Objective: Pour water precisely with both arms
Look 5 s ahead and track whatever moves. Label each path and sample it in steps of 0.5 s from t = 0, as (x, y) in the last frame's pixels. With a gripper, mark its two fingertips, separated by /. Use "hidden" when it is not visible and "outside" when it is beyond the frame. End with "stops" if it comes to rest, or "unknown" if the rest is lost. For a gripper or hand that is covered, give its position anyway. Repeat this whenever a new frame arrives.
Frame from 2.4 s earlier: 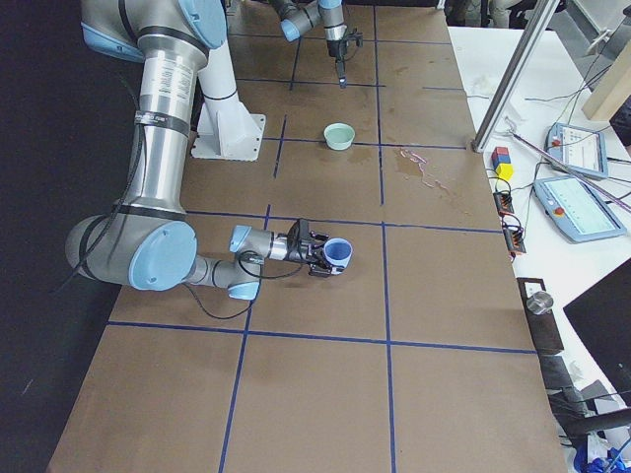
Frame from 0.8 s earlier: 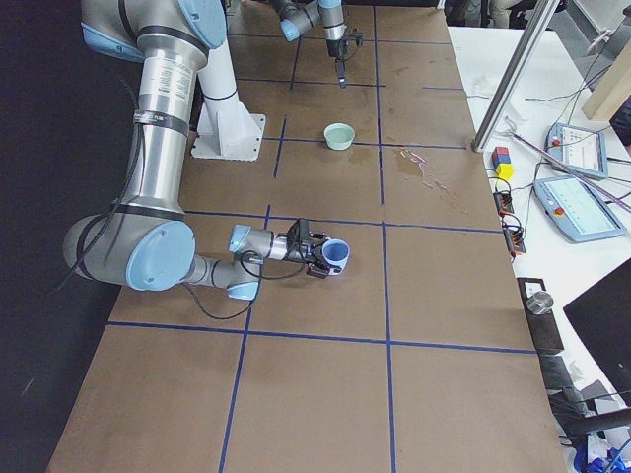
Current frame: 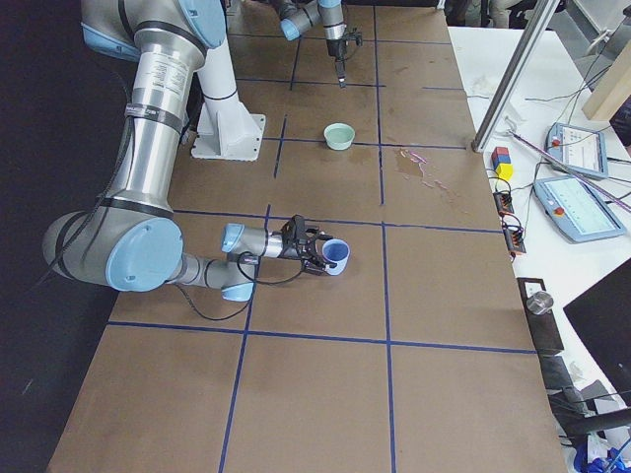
robot's left gripper: (344, 84)/(344, 91) (344, 84)/(344, 91) (344, 85)/(343, 92) (343, 87)/(343, 94) (341, 91)/(342, 98) (338, 97)/(339, 105) (334, 111)/(337, 120) (336, 120)/(340, 129) (340, 126)/(344, 135) stops
robot's right gripper: (333, 240)/(337, 265) (335, 239)/(339, 264) (342, 241)/(346, 267) (351, 245)/(355, 273) (357, 251)/(362, 281) (361, 269)/(370, 298) (350, 283)/(360, 314) (333, 288)/(343, 320) (339, 274)/(348, 307) (346, 267)/(352, 301) (350, 265)/(357, 299)

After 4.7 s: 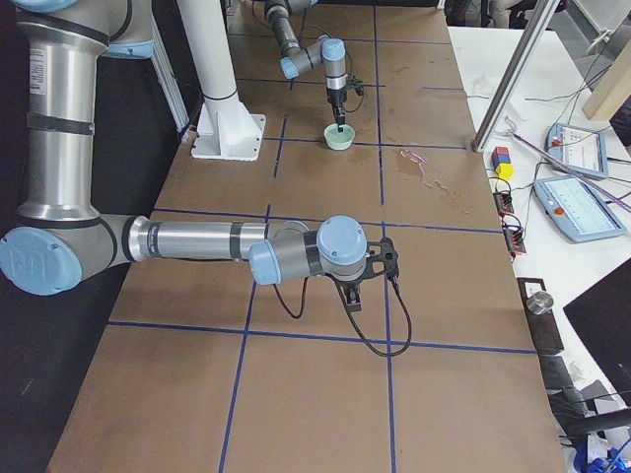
pale green bowl: (339, 136) (341, 135) (342, 135) (344, 122) (346, 108) (349, 93) (348, 76) (345, 62) (344, 59) stops
robot's left gripper: (339, 131)/(341, 135) (339, 132)/(340, 133) (340, 130)/(340, 131) (339, 118)/(339, 119) (346, 106)/(346, 106) (349, 90)/(349, 90) (350, 74)/(350, 74) (348, 59)/(347, 59) (345, 56)/(344, 56) stops
robot's right gripper: (348, 266)/(354, 300) (352, 264)/(358, 298) (355, 260)/(363, 294) (356, 257)/(364, 291) (356, 253)/(364, 287) stops

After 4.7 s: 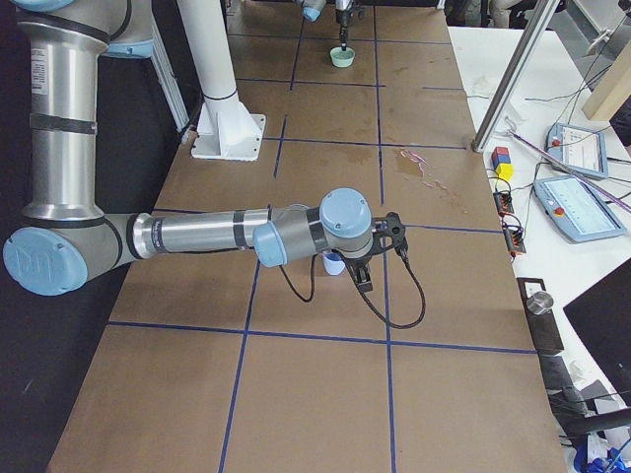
robot's left gripper: (345, 54)/(345, 55) (347, 49)/(346, 53) (353, 38)/(352, 42) (359, 16)/(357, 22) outside/(357, 2) outside outside stops
robot's right gripper: (357, 248)/(366, 282) (356, 249)/(365, 282) (354, 258)/(363, 291) (348, 266)/(354, 299) (345, 270)/(351, 303) (340, 274)/(345, 307) (332, 279)/(336, 312) (324, 279)/(328, 312) (309, 279)/(312, 311) stops

